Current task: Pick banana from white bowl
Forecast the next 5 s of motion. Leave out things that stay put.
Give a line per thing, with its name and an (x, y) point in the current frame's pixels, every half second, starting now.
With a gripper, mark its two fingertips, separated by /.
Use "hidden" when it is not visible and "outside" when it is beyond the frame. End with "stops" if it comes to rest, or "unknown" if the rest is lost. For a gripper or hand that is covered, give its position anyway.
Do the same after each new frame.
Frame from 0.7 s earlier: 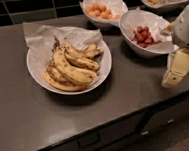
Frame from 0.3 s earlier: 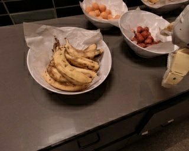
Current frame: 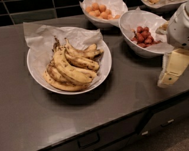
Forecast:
robot gripper: (160, 86)/(156, 32) (137, 92)/(132, 35) (121, 96)/(115, 38) (108, 100)/(103, 41) (94, 103)/(91, 43) (85, 100)/(84, 48) (75, 96)/(77, 53) (72, 94)/(74, 55) (71, 91)/(74, 58) (73, 87)/(75, 61) (73, 84)/(76, 64)

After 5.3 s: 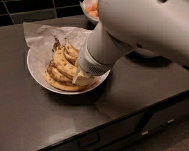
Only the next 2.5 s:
spotted yellow banana: (69, 68) (70, 65) (70, 62) (70, 58) (67, 54) (75, 50)
robot gripper: (74, 83)/(76, 65) (72, 79)/(74, 62) (71, 76)/(73, 58) (69, 73)/(71, 53) (66, 69)/(67, 45) (74, 65)/(78, 41)

